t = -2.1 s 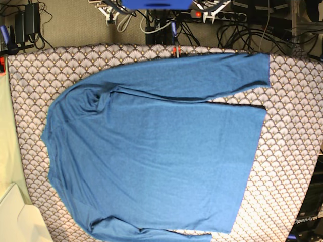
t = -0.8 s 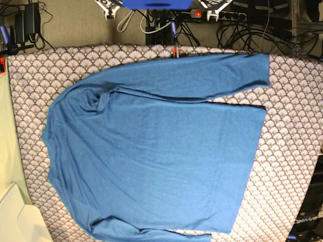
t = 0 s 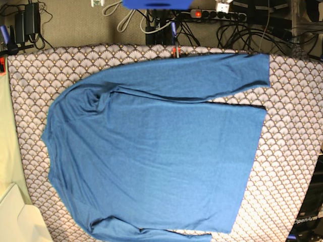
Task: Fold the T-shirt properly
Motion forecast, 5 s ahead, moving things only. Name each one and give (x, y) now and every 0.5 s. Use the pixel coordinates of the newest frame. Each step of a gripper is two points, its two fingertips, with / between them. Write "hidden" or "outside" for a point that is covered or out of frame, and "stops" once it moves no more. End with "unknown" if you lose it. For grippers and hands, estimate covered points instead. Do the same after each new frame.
robot's left gripper: outside (221, 9)/(221, 9) (251, 31)/(234, 29) (270, 57)/(254, 57) (283, 56)/(269, 60) (283, 59)/(270, 63) (275, 64)/(262, 68) (269, 63)/(256, 67) (261, 64)/(260, 64) stops
robot's right gripper: outside (91, 5)/(90, 5) (93, 17)/(81, 19) (93, 39)/(81, 40) (93, 43)/(80, 45) (92, 45)/(80, 47) (93, 45)/(81, 46) (93, 46)/(81, 48) (93, 46)/(81, 48) (89, 68)/(76, 70) (97, 81)/(85, 83)

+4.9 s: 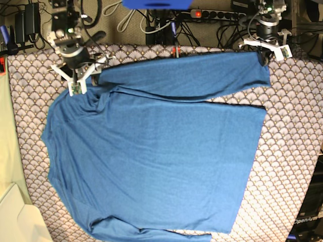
blue long-sleeved T-shirt: (154, 148) (154, 148) (154, 148) (154, 148) (154, 148) (153, 154) (152, 160) (151, 166) stops
robot's left gripper: (261, 64)/(260, 64) (261, 64)/(260, 64) (261, 64)/(260, 64) (261, 64)/(260, 64) (260, 69)/(259, 69) (276, 93)/(275, 93) (276, 112)/(275, 113) (275, 130)/(274, 130) (275, 135)/(274, 136) (272, 130)/(271, 131) (270, 133)/(269, 134)
robot's right gripper: (97, 83)/(85, 85) (90, 82)/(78, 83) (90, 83)/(79, 83) (86, 83)/(81, 83) (83, 86)/(82, 86) (81, 94)/(81, 94) (81, 114)/(80, 114) (85, 124)/(84, 124) (85, 137)/(84, 137) (86, 142)/(85, 142) (90, 144)/(90, 144)

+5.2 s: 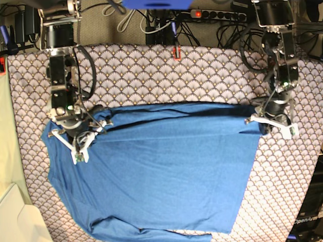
robot's left gripper: (263, 134)/(262, 134) (264, 132)/(258, 134) (268, 129)/(254, 135) (266, 116)/(253, 122) (265, 115)/(253, 121) (265, 114)/(252, 119) (258, 115)/(257, 116) (258, 117)/(257, 117) (258, 117)/(257, 117) (257, 118)/(256, 119) (257, 113)/(255, 114)
robot's right gripper: (91, 144)/(90, 144) (90, 146)/(89, 146) (88, 144)/(87, 144) (89, 141)/(88, 141) (89, 141)/(88, 141) (93, 139)/(84, 141) (93, 137)/(83, 139) (95, 119)/(86, 121) (96, 117)/(89, 119) (93, 114)/(93, 114) (90, 114)/(90, 114)

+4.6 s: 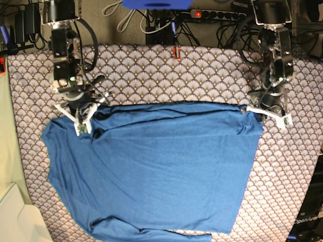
blue long-sleeved T-shirt: (151, 167) (151, 166) (151, 166) (151, 166) (151, 166) (151, 165) (151, 164) (151, 159) (152, 149) (152, 140) (152, 138)
robot's left gripper: (258, 120)/(257, 121) (256, 112)/(255, 112) (257, 110)/(256, 111) (257, 113)/(256, 113) (257, 113)/(256, 113) (257, 113)/(256, 113) (261, 110)/(260, 111) (262, 108)/(261, 109) (270, 94)/(269, 94) (269, 80)/(267, 80) (268, 80)/(267, 80)
robot's right gripper: (93, 116)/(92, 116) (90, 112)/(90, 113) (90, 108)/(89, 108) (91, 114)/(87, 115) (94, 111)/(85, 113) (95, 112)/(94, 113) (91, 104)/(90, 104) (88, 94)/(87, 94) (81, 81)/(80, 81) (82, 70)/(81, 71) (85, 64)/(84, 64)

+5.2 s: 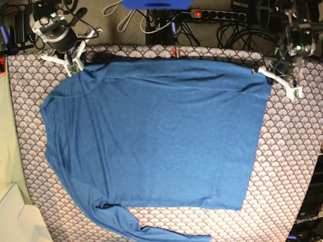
robot's left gripper: (269, 83)/(268, 83) (274, 77)/(262, 80) (293, 77)/(278, 83) outside (322, 62)/(308, 66) (309, 64)/(297, 64) (302, 68)/(289, 69) (302, 69)/(290, 70) (302, 77)/(289, 79) (283, 79)/(270, 80) (274, 82)/(261, 84)
robot's right gripper: (85, 63)/(84, 64) (85, 60)/(80, 62) (74, 64)/(62, 69) (88, 82)/(75, 85) (100, 75)/(87, 78) (107, 67)/(94, 70) (105, 73)/(92, 76) (97, 83)/(84, 87) (89, 71)/(76, 74) (91, 70)/(78, 73) (92, 72)/(79, 75)

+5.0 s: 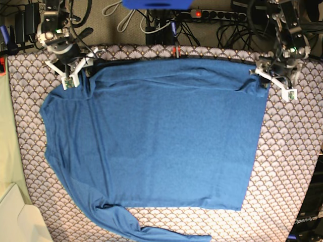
blue long-sleeved T-shirt: (152, 138) (152, 138) (152, 138) (152, 137) (152, 138) (151, 144) (148, 155) (146, 161) (144, 164) (143, 165) (143, 166)
robot's left gripper: (274, 82)/(261, 84) (273, 78)/(260, 80) (261, 80)/(258, 80) (261, 77)/(259, 77) (266, 74)/(265, 74) (272, 91)/(271, 91) (274, 117)/(273, 117) (265, 126)/(264, 126) (260, 142)/(259, 143) (259, 144)/(258, 145) (259, 149)/(258, 149)
robot's right gripper: (92, 72)/(79, 75) (92, 72)/(79, 75) (91, 73)/(82, 75) (81, 76)/(80, 76) (79, 79)/(78, 80) (76, 81)/(75, 82) (79, 108)/(78, 109) (77, 130)/(75, 131) (74, 138)/(73, 138) (75, 140)/(73, 141) (74, 143)/(73, 143)

